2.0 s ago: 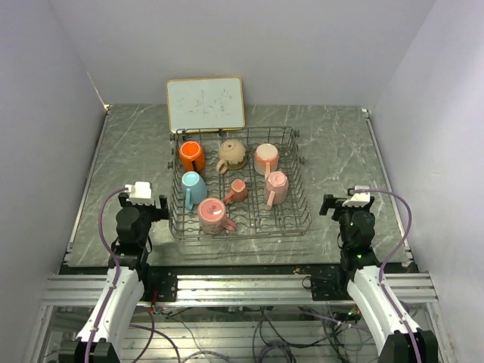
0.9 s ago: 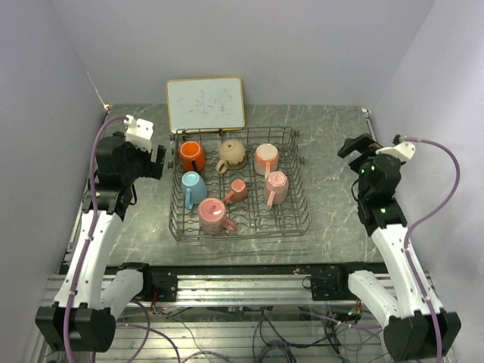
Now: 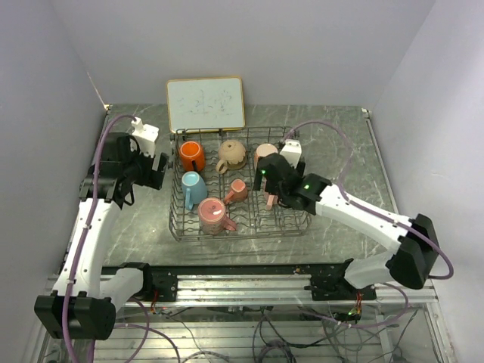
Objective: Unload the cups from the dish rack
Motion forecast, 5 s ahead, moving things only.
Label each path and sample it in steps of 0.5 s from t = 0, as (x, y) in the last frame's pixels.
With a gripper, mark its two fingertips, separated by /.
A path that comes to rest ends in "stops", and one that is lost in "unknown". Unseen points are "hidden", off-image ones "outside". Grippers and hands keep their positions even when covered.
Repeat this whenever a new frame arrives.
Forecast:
pale pink faceted mug: (276, 188) hidden hidden hidden (270, 164) (233, 158) (206, 166) (194, 172) (194, 172) (189, 168) (145, 136)
robot's left gripper: (138, 165)/(163, 175) (139, 167)/(164, 177) (139, 165)/(165, 174) (138, 167)/(163, 178) (147, 169)/(171, 185) (162, 165)/(181, 189) (166, 162)/(185, 187) (168, 157)/(186, 180) (181, 163)/(189, 173) (178, 162)/(180, 164) (131, 136)/(134, 137)
robot's right gripper: (259, 179)/(285, 182) (265, 193)/(286, 197) (268, 197)/(281, 199) (272, 197)/(275, 198) (268, 180)/(272, 181) (235, 165)/(238, 166) (210, 181)/(211, 183) (199, 190)/(199, 192) (199, 187)/(198, 190) (205, 173)/(202, 191) (232, 167)/(247, 175)

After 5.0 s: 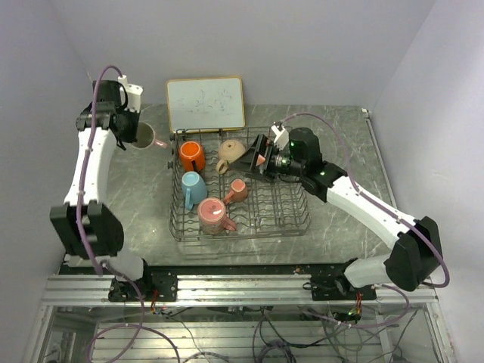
pale pink faceted mug: (145, 136) (148, 128) (152, 130) (155, 130) (153, 127) stops
large pink patterned mug: (215, 216) (215, 216) (215, 216) (215, 216) (215, 216) (215, 216) (214, 216) (211, 201) (227, 146) (216, 162) (210, 160)
robot's left gripper: (133, 136)/(135, 137) (136, 128)/(138, 129) (143, 132)/(145, 132) (136, 127)/(157, 131) (122, 101)/(147, 107) (128, 130)/(153, 136) (129, 151)/(155, 162) (141, 166)/(161, 187) (153, 158)/(171, 183) (160, 144)/(180, 166) (164, 156)/(183, 181)
robot's right gripper: (231, 166)/(245, 174) (245, 171)/(265, 173) (244, 177)/(265, 177) (234, 191)/(257, 186) (228, 210)/(245, 195) (223, 227)/(235, 209) (226, 227)/(232, 217) (227, 220)/(229, 217) (227, 163)/(230, 163) (212, 170)/(212, 171) (206, 157)/(206, 158)

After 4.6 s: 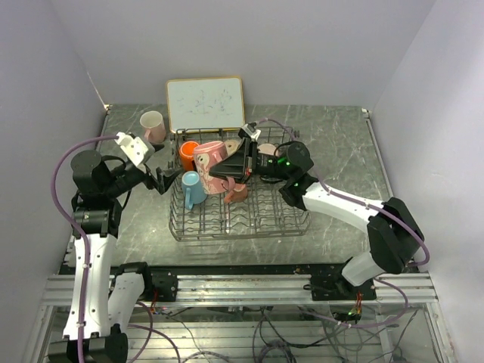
large pink patterned mug: (213, 167) (209, 157) (197, 149) (179, 148) (170, 155) (165, 161) (148, 147) (123, 142) (126, 142) (129, 144) (124, 148)
robot's left gripper: (164, 146)/(183, 168) (164, 159)/(183, 184) (160, 151)/(181, 175) (158, 155)/(180, 176) (152, 147)/(169, 160) (152, 147)/(156, 150) (128, 128)/(132, 130) (111, 140)/(114, 140) (116, 143)/(119, 143) (118, 145)/(121, 145) (105, 140)/(129, 142)
robot's right gripper: (210, 170)/(209, 171) (205, 149)/(204, 151) (183, 144)/(183, 146) (169, 138)/(168, 140) (158, 147)/(158, 149) (165, 140)/(160, 157) (217, 138)/(220, 157) (233, 155)/(249, 165) (234, 167)/(255, 173) (221, 180)/(247, 180) (220, 195)/(245, 196)

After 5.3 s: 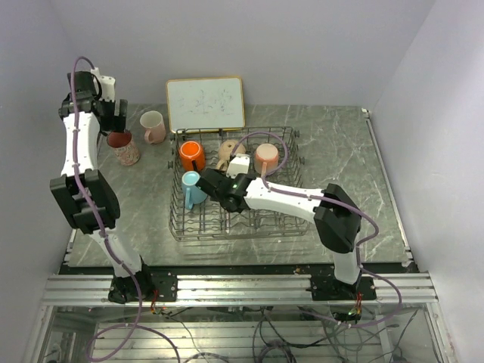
small coral cup: hidden hidden hidden hidden hidden (218, 162) (201, 159) (189, 161) (183, 164) (176, 167) (161, 155)
robot's left gripper: (97, 125)/(123, 129) (103, 125)/(130, 130) (109, 128)/(134, 133) (109, 130)/(135, 135) (113, 131)/(138, 136) (146, 152)/(165, 167) (170, 161)/(183, 188) (165, 149)/(179, 175) (168, 153)/(178, 169) (168, 158)/(170, 161) (151, 148)/(154, 150)
robot's right gripper: (222, 193)/(243, 197) (228, 193)/(245, 196) (238, 193)/(247, 195) (233, 191)/(238, 191) (233, 190)/(235, 191) (220, 172)/(223, 172) (207, 157)/(209, 158) (197, 170)/(197, 172) (190, 167)/(190, 169) (184, 170)/(184, 172) (199, 163)/(205, 181)

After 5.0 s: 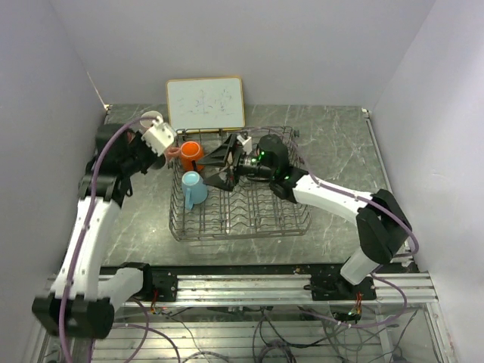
light blue mug: (194, 189) (194, 189) (194, 189) (194, 189) (194, 189) hidden hidden (194, 189) hidden hidden (205, 157)
robot's left gripper: (153, 147)/(155, 149) (140, 153)/(142, 154) (146, 164)/(149, 165) (146, 158)/(155, 161) (133, 141)/(155, 148) (119, 133)/(146, 140) (116, 135)/(143, 142) (118, 136)/(145, 143) (119, 136)/(146, 143) (129, 143)/(153, 153) (146, 166)/(163, 184)
robot's right gripper: (197, 163)/(203, 181) (226, 167)/(243, 179) (255, 162)/(276, 173) (225, 173)/(251, 177) (190, 192)/(214, 188) (188, 201)/(207, 196) (187, 198)/(203, 194) (201, 199)/(215, 196) (197, 198)/(206, 195) (199, 198)/(202, 197) (209, 174)/(212, 174)

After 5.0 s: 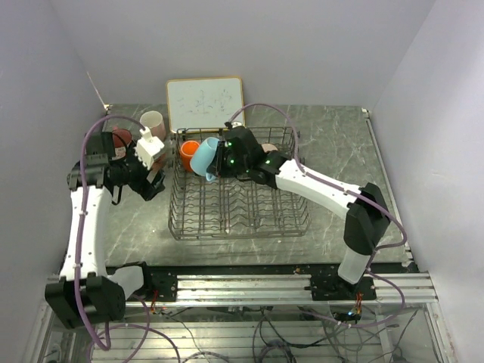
light blue mug: (205, 157) (191, 170) (184, 166) (178, 171) (170, 177) (137, 183) (114, 188) (108, 180) (103, 181) stops
robot's left gripper: (148, 168)/(165, 187) (154, 158)/(169, 183) (157, 155)/(171, 179) (162, 156)/(171, 171) (163, 160)/(166, 164) (123, 179)/(126, 181) (100, 186)/(103, 187) (91, 177)/(98, 180) (75, 163)/(100, 173) (104, 148)/(129, 159) (111, 156)/(135, 167)
robot's right gripper: (208, 171)/(211, 171) (196, 181)/(197, 182) (190, 175)/(190, 177) (181, 185)/(181, 187) (176, 182)/(177, 195) (211, 159)/(220, 171) (221, 168)/(236, 177) (224, 169)/(240, 177) (226, 159)/(245, 165) (210, 164)/(231, 165) (214, 165)/(231, 166)

